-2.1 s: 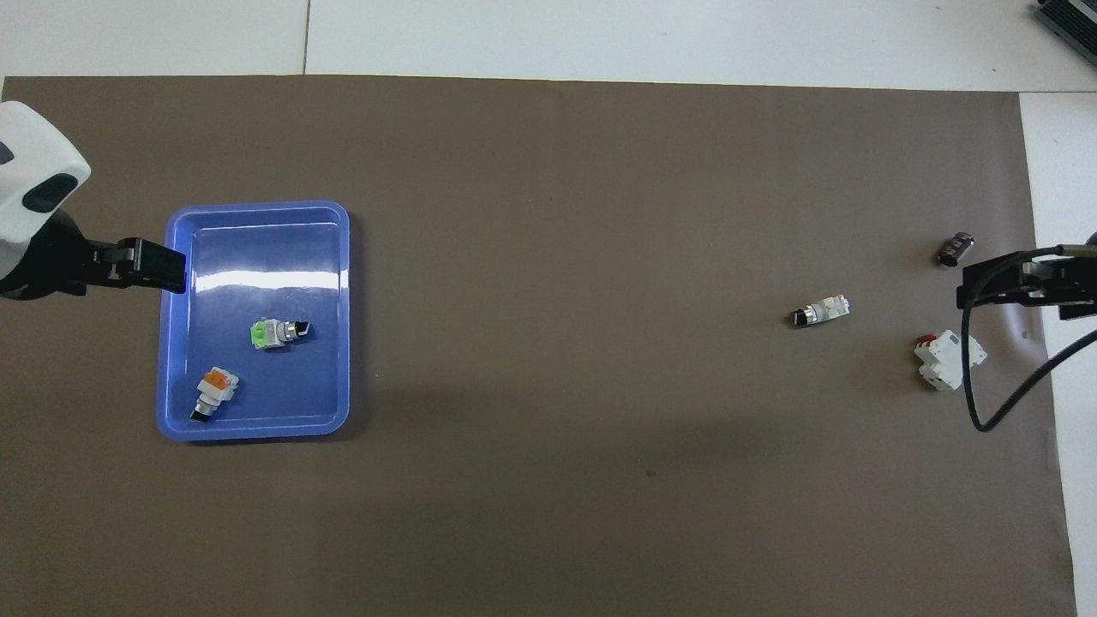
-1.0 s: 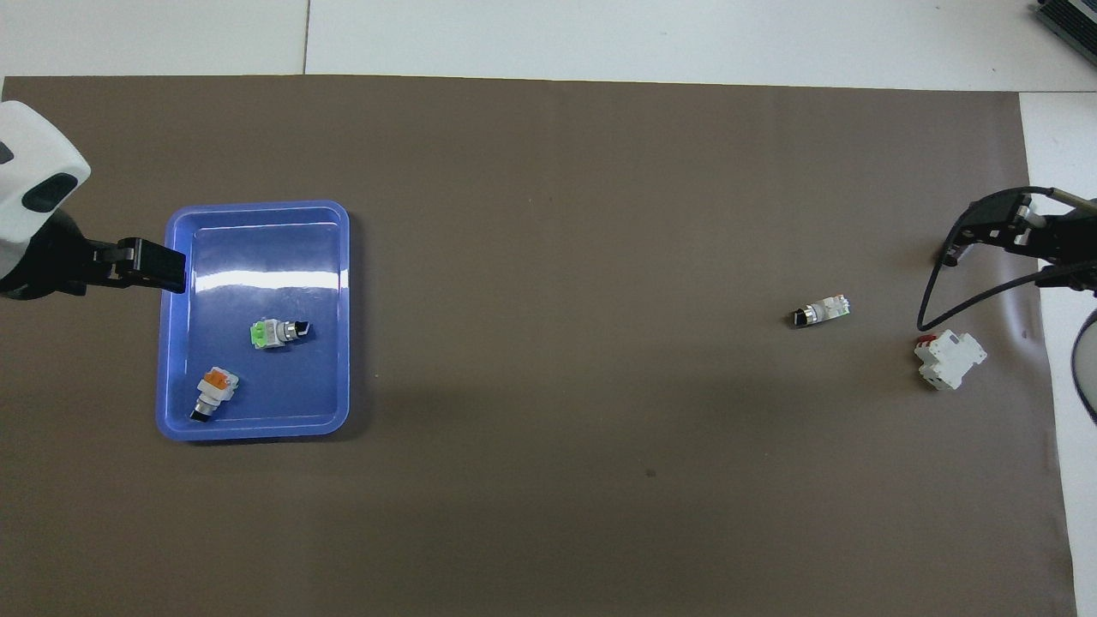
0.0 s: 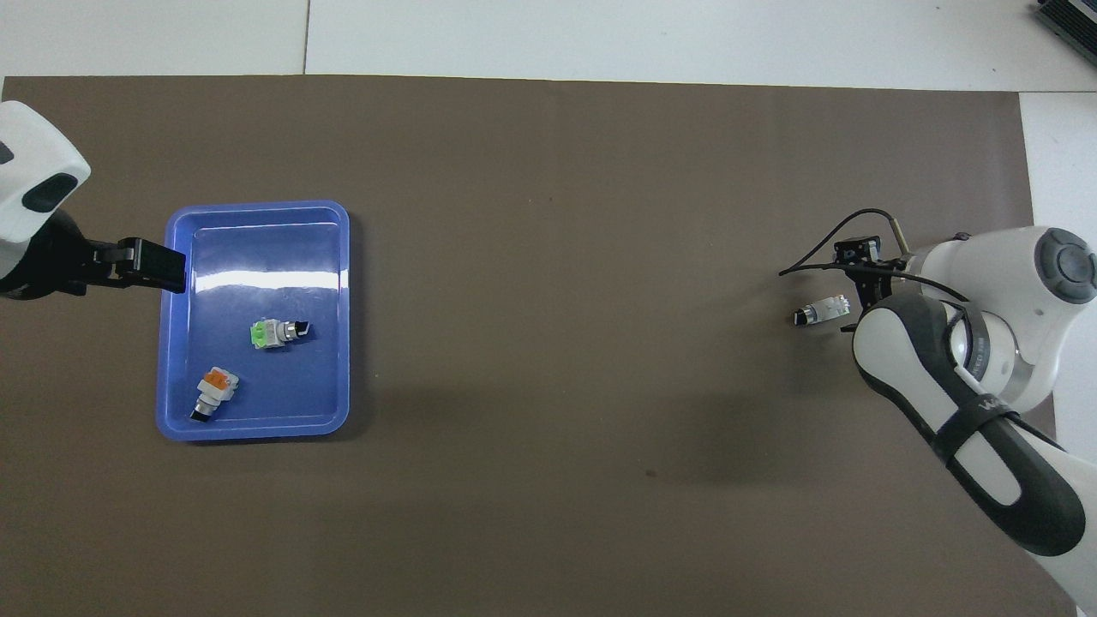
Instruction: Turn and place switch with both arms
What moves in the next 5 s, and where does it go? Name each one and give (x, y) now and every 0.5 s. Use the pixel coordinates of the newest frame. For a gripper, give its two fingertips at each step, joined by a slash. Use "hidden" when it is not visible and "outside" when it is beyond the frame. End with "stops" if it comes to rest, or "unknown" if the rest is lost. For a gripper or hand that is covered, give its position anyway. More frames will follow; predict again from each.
white and orange switch with black knob: (823, 312) (823, 312) (824, 320) (706, 274) (586, 261) (508, 279) (496, 280) stops
robot's left gripper: (172, 282)/(77, 285) (175, 281)/(79, 283) (168, 253)/(72, 255) (169, 239)/(72, 242) (207, 223)/(127, 235) (283, 229)/(233, 251) (381, 262)/(349, 279) (472, 270)/(439, 280) (473, 273)/(445, 271) (476, 279)/(452, 271) (478, 272)/(458, 264)
robot's right gripper: (838, 328)/(822, 271) (830, 345)/(813, 291) (811, 323)/(803, 303) (696, 289)/(694, 264) (567, 279)/(568, 249) (483, 298)/(484, 267) stops

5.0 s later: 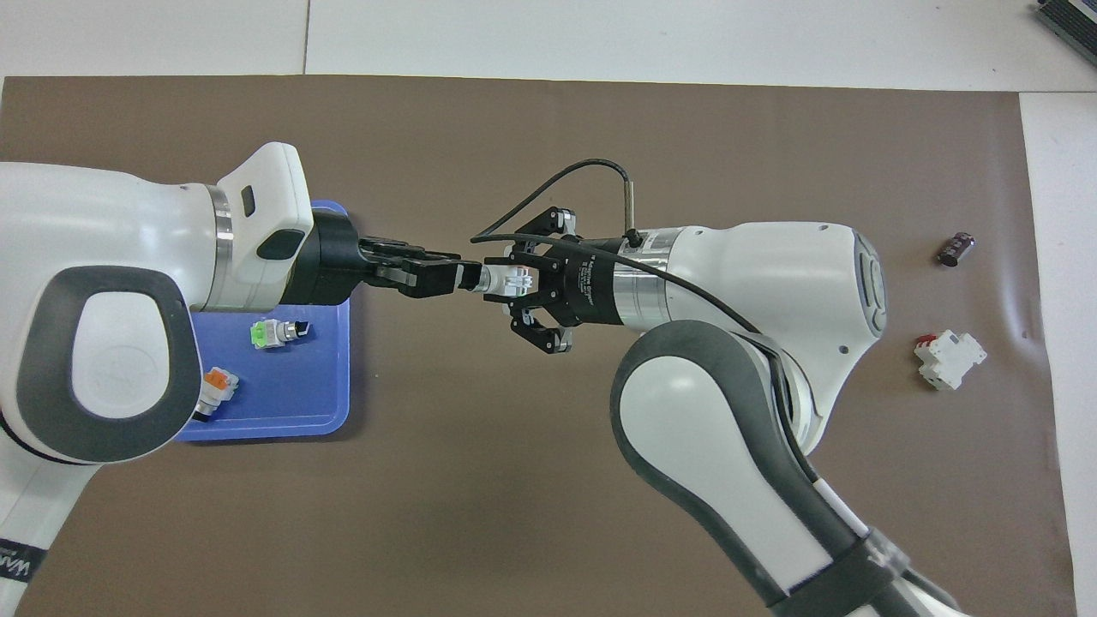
robot's left gripper: (478, 272)/(458, 264) (479, 276)/(461, 268) (477, 277)/(462, 269) (480, 292)/(459, 279) (465, 286)/(445, 274) (459, 280)/(438, 264) (465, 285)/(446, 268) (465, 291)/(451, 279) (459, 286)/(454, 281) (461, 286)/(456, 283) (469, 282)/(463, 282)

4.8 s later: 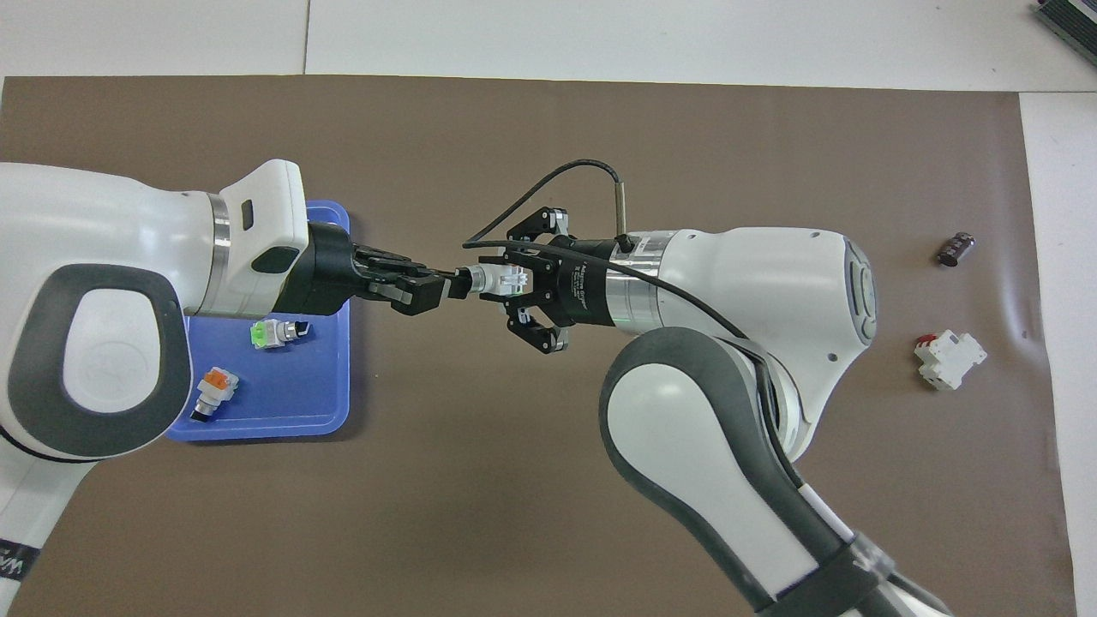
white and orange switch with black knob: (495, 279) (503, 275) (507, 273) (506, 274) (499, 278) (494, 281) (488, 282) (421, 289) (354, 296) (249, 283) (229, 316)
robot's left gripper: (464, 284)/(458, 283) (479, 279)/(473, 281) (484, 275)/(478, 280) (482, 274)/(477, 281) (476, 276)/(472, 284) (472, 278)/(468, 287) (461, 273)/(457, 282) (430, 290)/(425, 298) (343, 294)/(337, 301) (218, 282)/(211, 286) (204, 322)/(196, 323)
robot's right gripper: (484, 292)/(483, 261) (490, 288)/(489, 257) (491, 286)/(491, 255) (489, 288)/(489, 257) (484, 292)/(484, 261) (481, 295)/(480, 264) (486, 309)/(484, 247) (589, 271)/(570, 192) (816, 227)/(758, 190) (976, 255)/(892, 233) (1078, 287)/(985, 264)

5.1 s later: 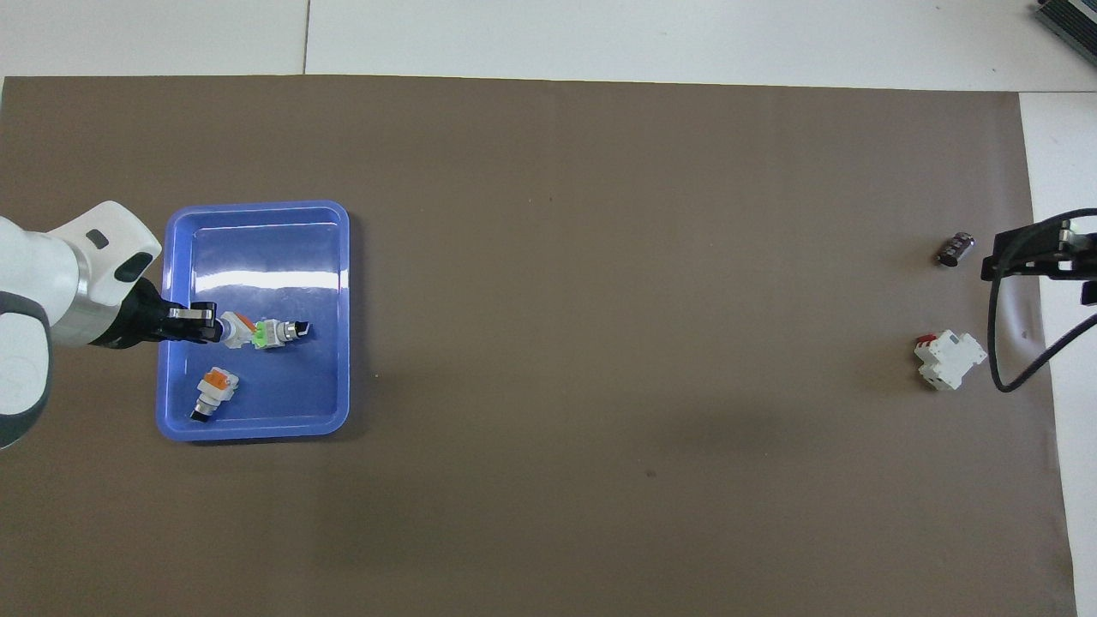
white and orange switch with black knob: (231, 327) (250, 349) (258, 379) (262, 392) stops
robot's left gripper: (210, 333)/(202, 334) (232, 352)/(194, 347) (221, 317)/(143, 294) (194, 281)/(101, 256) (192, 251)/(102, 231) (180, 270)/(91, 253) (157, 258)/(63, 241) (144, 247)/(48, 231) (121, 240)/(23, 227) (115, 250)/(16, 242) (118, 254)/(18, 247)
robot's right gripper: (1083, 292)/(989, 270) (1075, 294)/(980, 279) (1057, 300)/(962, 288) stops

